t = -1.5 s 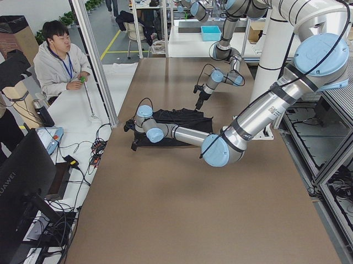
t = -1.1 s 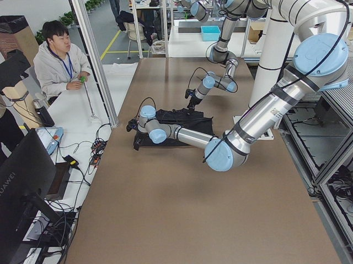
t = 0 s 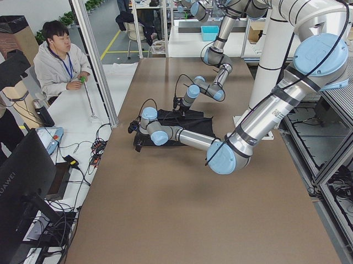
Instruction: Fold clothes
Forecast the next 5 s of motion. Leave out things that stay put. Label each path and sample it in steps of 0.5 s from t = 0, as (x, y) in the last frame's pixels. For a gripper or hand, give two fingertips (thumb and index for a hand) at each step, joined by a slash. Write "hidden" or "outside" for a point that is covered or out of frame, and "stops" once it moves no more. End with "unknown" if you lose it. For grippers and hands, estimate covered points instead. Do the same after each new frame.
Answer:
right gripper: (181, 116)/(184, 116) (181, 111)/(184, 112) (183, 108)/(186, 109) (201, 116)/(204, 115) (207, 118)/(211, 117) (208, 117)/(211, 117) (208, 117)/(211, 116) (207, 115)/(211, 115) (206, 113)/(209, 113) (207, 112)/(211, 112) (211, 110)/(214, 110)

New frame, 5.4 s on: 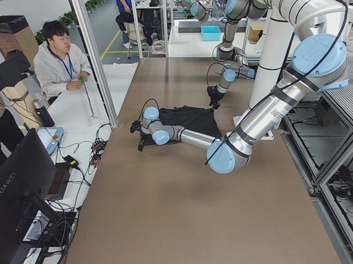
left gripper: (138, 149)/(141, 151) (156, 144)/(160, 145) (180, 141)/(184, 143) (204, 141)/(209, 143) (218, 140)/(222, 142) (217, 139)/(222, 140) (217, 137)/(221, 139) (216, 135)/(219, 137) stops
right gripper: (213, 109)/(216, 109) (201, 105)/(204, 106) (195, 103)/(197, 104) (193, 102)/(196, 103) (193, 102)/(195, 103) (193, 102)/(196, 103) (193, 102)/(196, 103) (194, 102)/(196, 103) (194, 102)/(196, 103) (195, 104)/(197, 105) (198, 106)/(200, 108)

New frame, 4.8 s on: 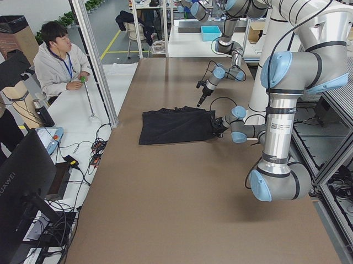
right gripper: (197, 106)/(199, 107) (199, 107)/(202, 109) (201, 108)/(205, 110) (201, 107)/(205, 110) (200, 110)/(204, 112) (201, 111)/(204, 112) (201, 112)/(204, 113) (201, 112)/(203, 113) (201, 113)/(203, 114) (201, 112)/(203, 113) (204, 107)/(206, 109)
hand on the left: (81, 81)/(82, 84) (80, 82)/(82, 84) (79, 82)/(81, 84) (74, 78)/(76, 80) (68, 64)/(70, 64) (62, 60)/(66, 58) (57, 56)/(61, 53) (56, 56)/(61, 52) (57, 56)/(62, 52) (57, 56)/(62, 52) (60, 62)/(65, 59)

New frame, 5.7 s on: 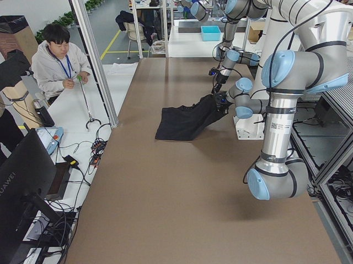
black shirt: (189, 119) (182, 120) (178, 120) (177, 121) stops
green-handled reacher tool: (87, 102) (87, 102) (86, 102) (86, 101) (86, 101) (85, 101) (84, 101) (81, 100) (77, 99) (73, 99) (73, 100)
left gripper: (218, 111)/(222, 112) (198, 109)/(202, 110) (184, 112)/(188, 114) (175, 120)/(179, 122) (166, 128)/(169, 129) (163, 130)/(167, 132) (164, 131)/(167, 133) (164, 132)/(167, 134) stops
right gripper: (212, 94)/(215, 95) (196, 91)/(199, 92) (184, 93)/(186, 94) (175, 97)/(178, 99) (166, 102)/(169, 103) (168, 103)/(171, 104) (174, 103)/(177, 104) (174, 103)/(177, 104) (173, 103)/(176, 104) (172, 103)/(174, 104) (166, 102)/(170, 104)
hand on the left: (72, 80)/(74, 83) (73, 80)/(76, 83) (74, 81)/(76, 83) (75, 81)/(77, 84) (75, 82)/(77, 84) (75, 81)/(77, 84) (74, 79)/(77, 83) (69, 78)/(72, 83) (63, 79)/(67, 84) (57, 79)/(61, 85) (56, 83)/(60, 88)

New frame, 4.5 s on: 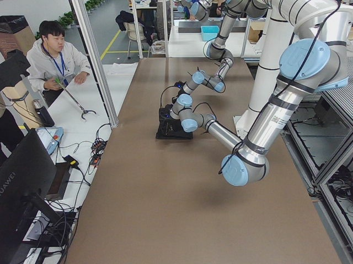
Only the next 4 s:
green-handled reacher tool: (72, 98) (73, 100) (73, 101) (73, 103) (69, 99) (63, 94) (60, 90) stops
left gripper: (164, 133)/(168, 135) (165, 134)/(169, 135) (167, 134)/(171, 136) (169, 135)/(172, 137) (164, 158)/(167, 160) (158, 183)/(161, 185) (153, 212)/(156, 214) (149, 239)/(154, 241) (149, 243)/(154, 246)
right gripper: (172, 103)/(174, 104) (166, 102)/(169, 104) (158, 102)/(163, 103) (151, 101)/(157, 103) (158, 89)/(163, 90) (165, 76)/(170, 76) (172, 60)/(176, 59) (176, 43)/(181, 43) (178, 41)/(182, 41)
hand on the left: (57, 79)/(61, 85) (56, 83)/(60, 88) (57, 85)/(60, 90) (57, 87)/(60, 92) (57, 89)/(59, 94) (58, 92)/(58, 96) (58, 94)/(57, 97) stops

